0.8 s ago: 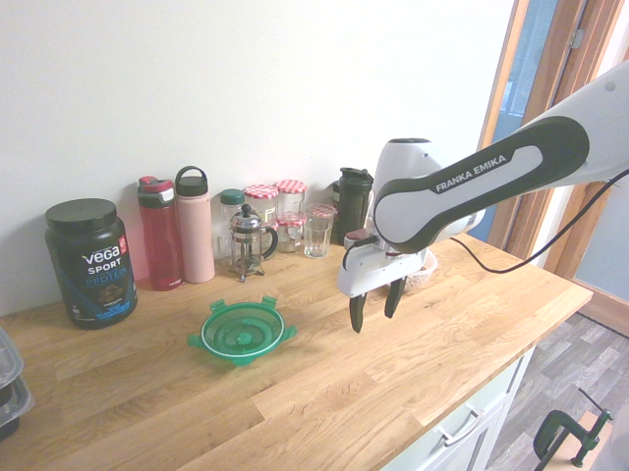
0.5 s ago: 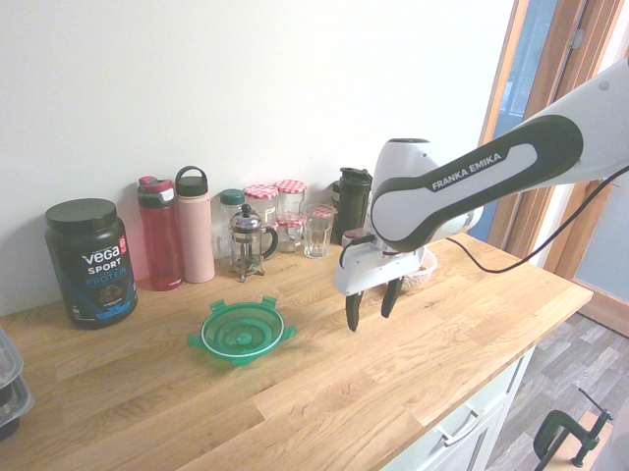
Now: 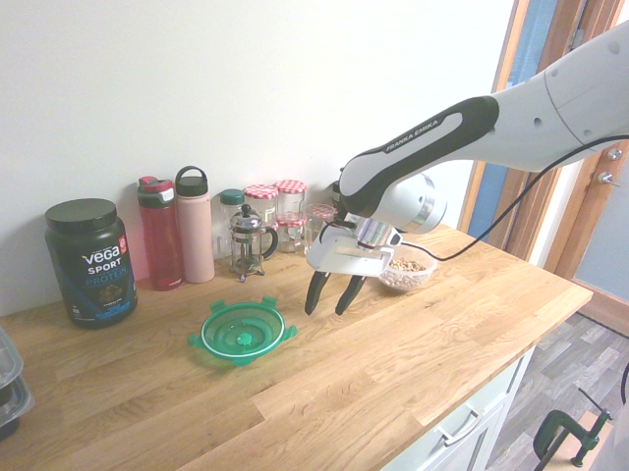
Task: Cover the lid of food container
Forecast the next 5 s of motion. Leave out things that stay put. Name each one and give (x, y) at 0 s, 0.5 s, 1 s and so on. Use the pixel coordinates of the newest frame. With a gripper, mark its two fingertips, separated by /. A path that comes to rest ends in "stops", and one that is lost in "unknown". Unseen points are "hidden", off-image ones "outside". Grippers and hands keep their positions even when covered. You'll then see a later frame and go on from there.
green container lid: (243, 332) (243, 332) (243, 332) (243, 332) (243, 333) (238, 335) (240, 336) (268, 311) (333, 240) (375, 200) (406, 197)
robot gripper: (309, 314)/(339, 314) (291, 300)/(316, 313) (277, 305)/(301, 317) (263, 311)/(287, 321) (249, 317)/(272, 325) (253, 324)/(270, 326) (262, 327)/(268, 329) (288, 299)/(293, 301) (348, 224)/(354, 222) (383, 179)/(390, 174) (404, 178)/(409, 172)

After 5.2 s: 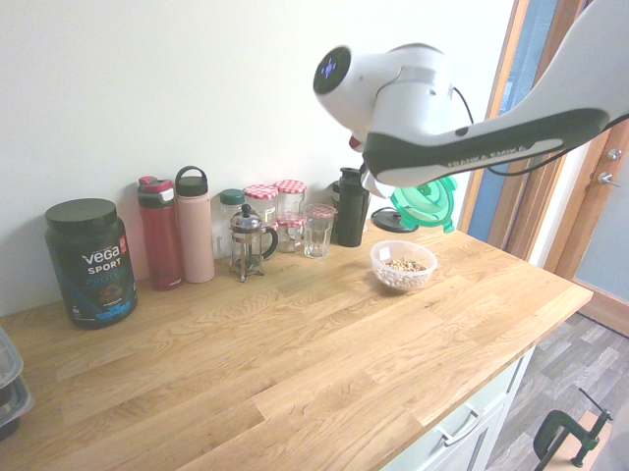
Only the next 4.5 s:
green container lid: (421, 197) (426, 205) (416, 212) (409, 223) (409, 226) (408, 233) (407, 243) (406, 256) stops
robot gripper: (414, 181)/(418, 175) (416, 191)/(419, 186) (403, 200)/(406, 195) (396, 212)/(399, 207) (395, 215)/(398, 210) (393, 227)/(398, 215) (392, 250)/(402, 224) (390, 273)/(399, 239) (362, 272)/(381, 248) (341, 269)/(368, 246)

